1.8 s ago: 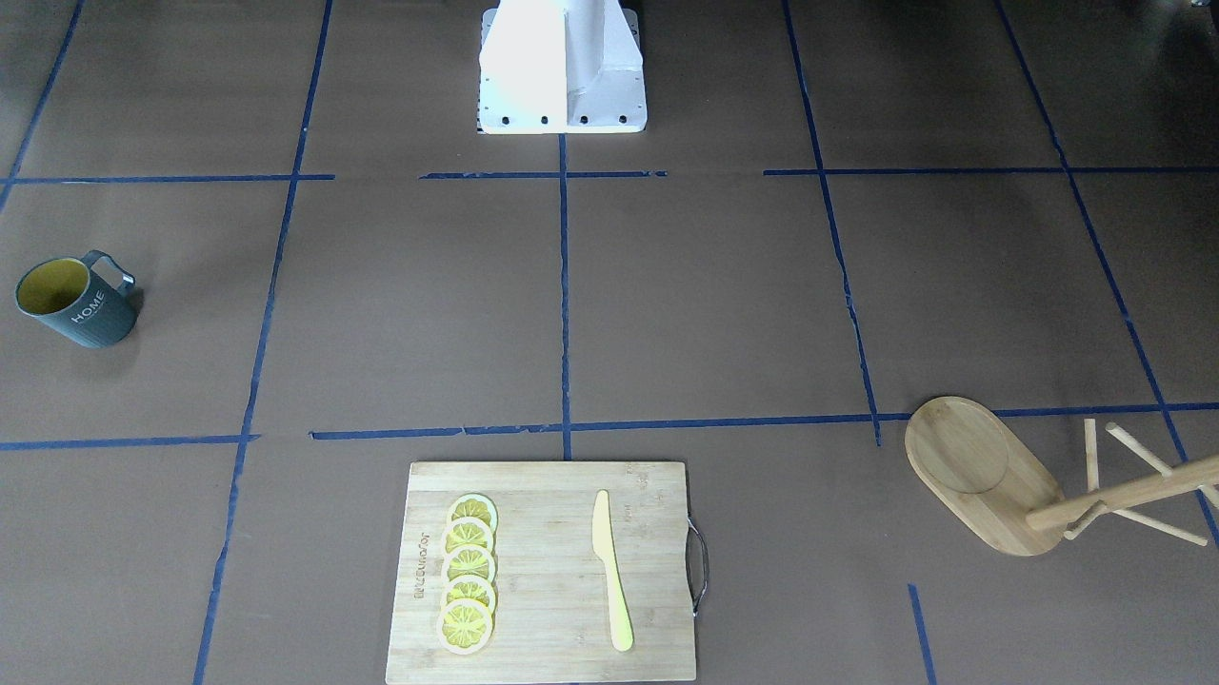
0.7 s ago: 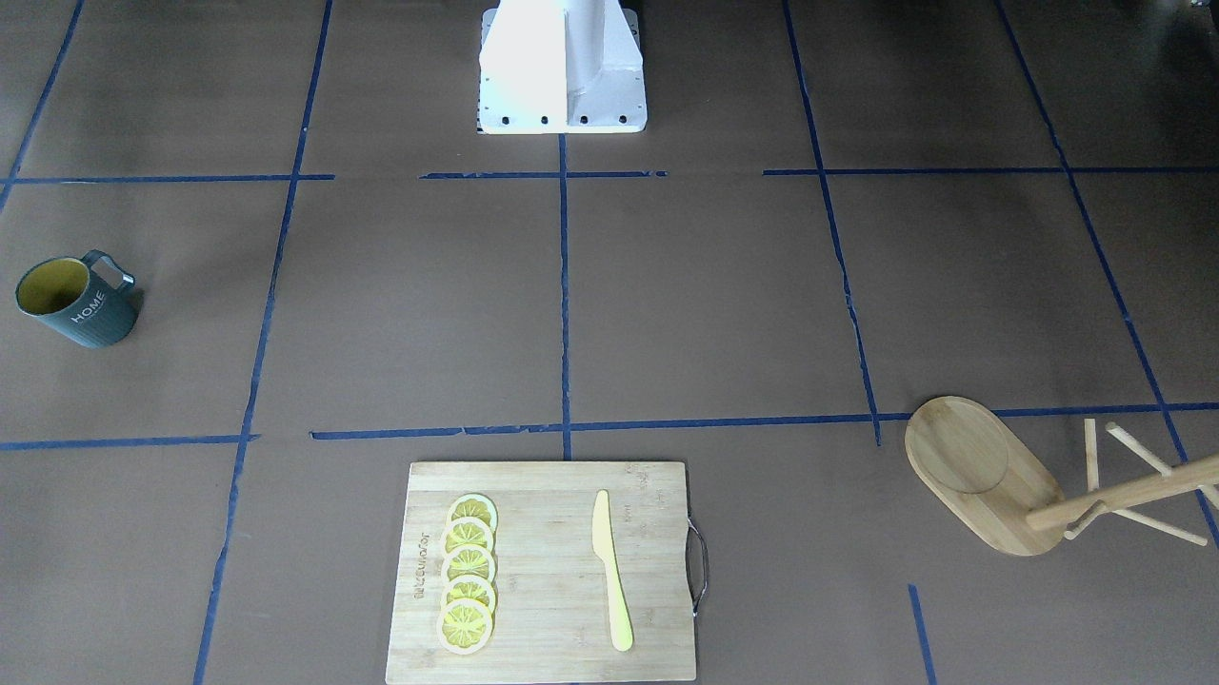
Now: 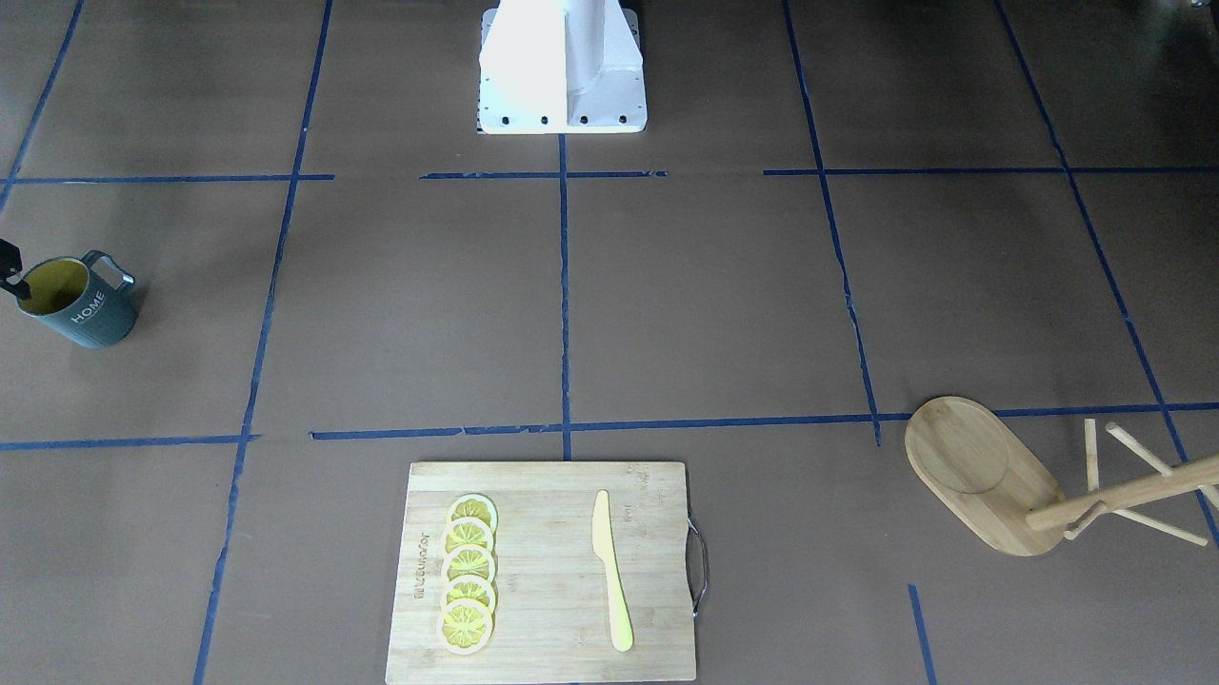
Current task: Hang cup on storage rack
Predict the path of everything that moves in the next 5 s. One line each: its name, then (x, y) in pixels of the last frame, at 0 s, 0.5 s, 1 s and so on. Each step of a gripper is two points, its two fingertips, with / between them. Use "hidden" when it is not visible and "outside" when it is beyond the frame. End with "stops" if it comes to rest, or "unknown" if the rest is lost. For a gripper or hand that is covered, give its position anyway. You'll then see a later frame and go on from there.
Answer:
blue mug with yellow interior: (78, 301) (78, 301) (78, 301) (78, 301) (97, 305) (190, 301) (335, 293) (468, 285) (504, 282) (539, 279) (571, 276)
robot's right gripper: (16, 287)/outside (40, 295)/outside (61, 297)/outside (48, 309)/(29, 316) (56, 311)/(52, 312) (126, 315)/(123, 316) (290, 305)/(286, 306) (431, 281)/(428, 281) (517, 283)/(514, 283) (535, 271)/(532, 271) (549, 268)/(523, 268)

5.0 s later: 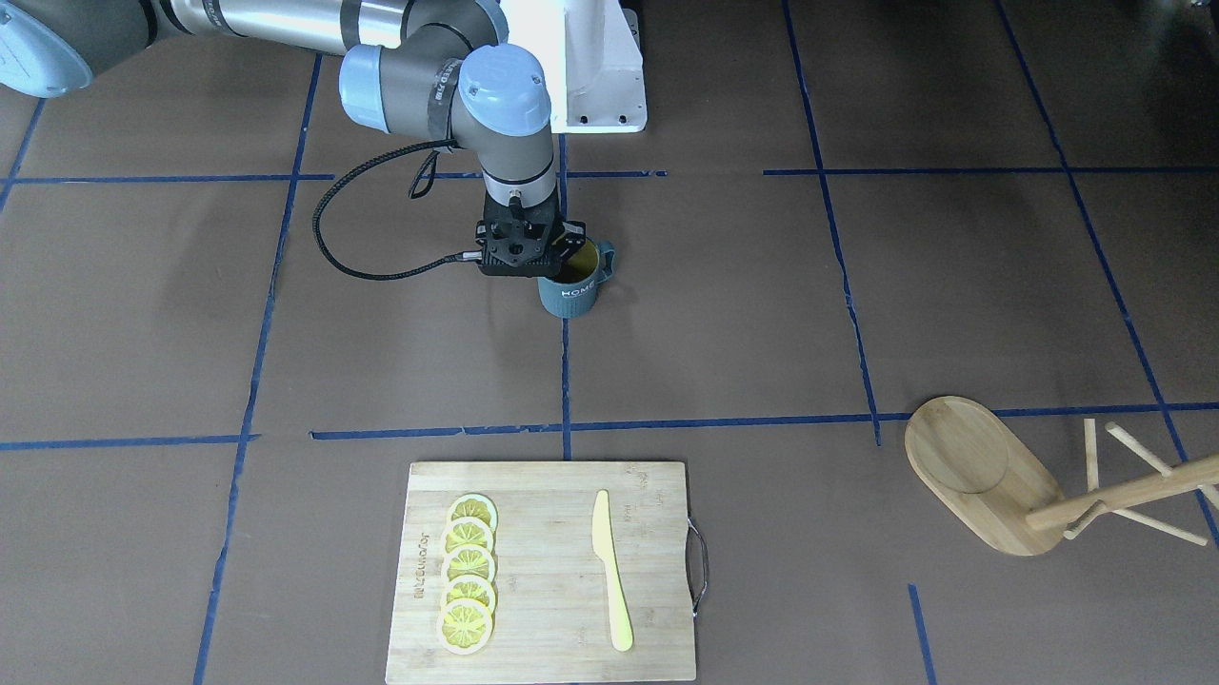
robot's left gripper: outside outside outside outside outside outside outside/(1146, 265) (1041, 302)/(974, 258) (862, 306)/(807, 256) (712, 280)/(670, 232) (643, 274)/(605, 230)
robot's right gripper: (547, 269)/(525, 269) (553, 257)/(482, 260) (419, 269)/(335, 279) (147, 305)/(48, 331) outside outside outside outside stops

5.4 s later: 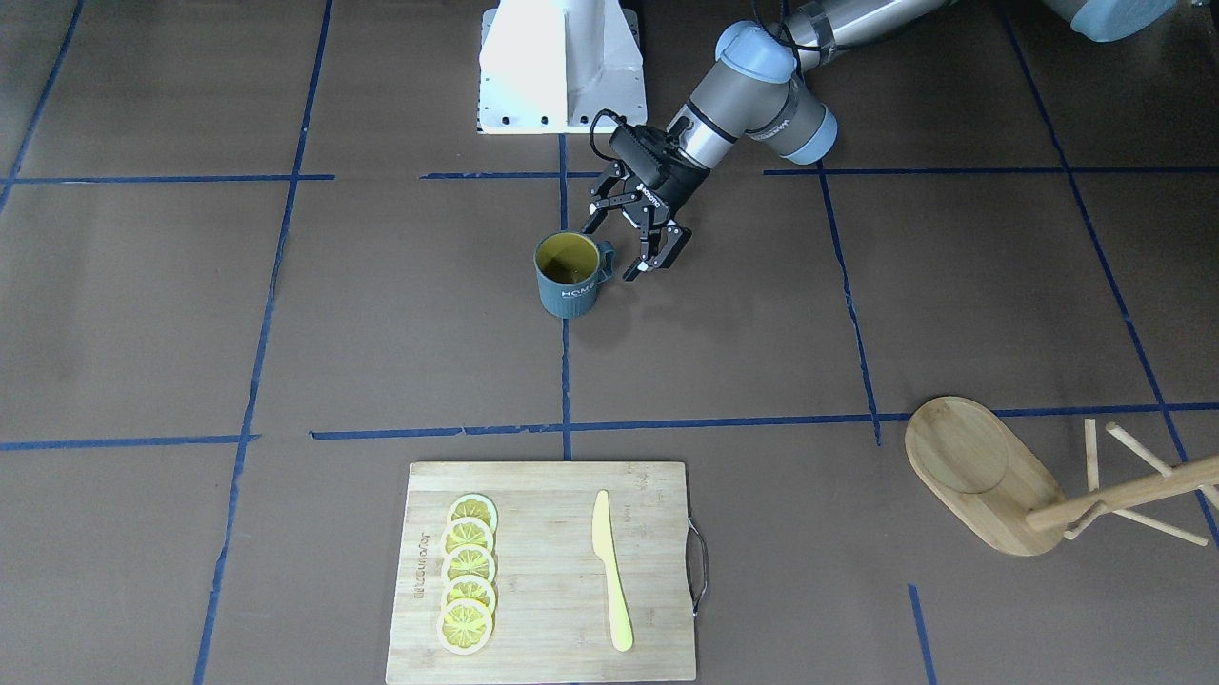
blue mug with yellow interior: (571, 274) (567, 273) (562, 272) (556, 268) (569, 277) (618, 315) (686, 353) (770, 360) (854, 367) (944, 377) (1053, 402)
robot's left gripper: (625, 279)/(589, 235) (615, 282)/(581, 241) (597, 274)/(580, 254) (586, 264)/(578, 254) (585, 261)/(574, 251) (620, 291)/(607, 282) (676, 318)/(667, 314) (752, 328)/(753, 328) (842, 323)/(854, 328) (957, 339)/(975, 345) (1044, 356)/(1066, 362)

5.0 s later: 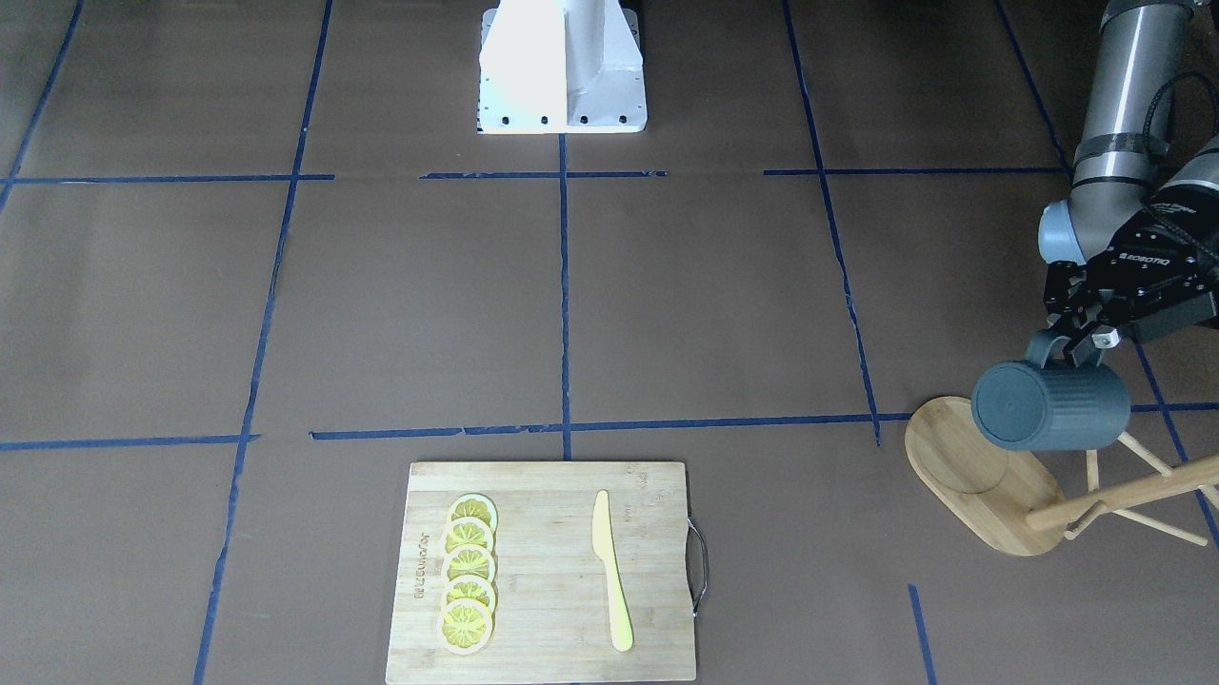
blue mug with yellow interior: (1051, 401) (1076, 407) (1087, 413) (1097, 420) (1102, 430) (1101, 444) stops
robot's left gripper: (1041, 355)/(1062, 361) (1068, 362)/(1091, 368) (1075, 353)/(1096, 358) (1083, 366)/(1105, 370) (1090, 388)/(1111, 393) (1086, 402)/(1114, 410) (1067, 386)/(1159, 408) (1083, 354)/(1186, 370) (1105, 327)/(1160, 323) (1189, 344)/(1189, 321) outside/(1200, 355)

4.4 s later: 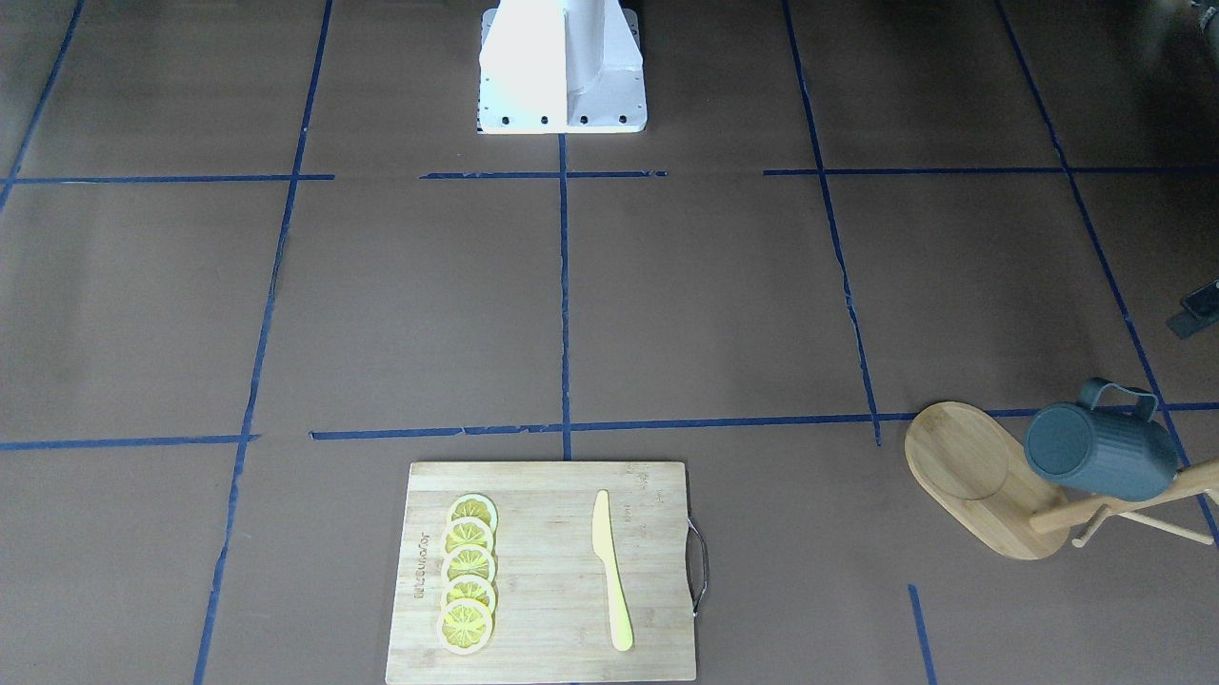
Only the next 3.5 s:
robot's left gripper: (1181, 338)/(1187, 318) outside/(1197, 346) outside outside outside outside outside outside

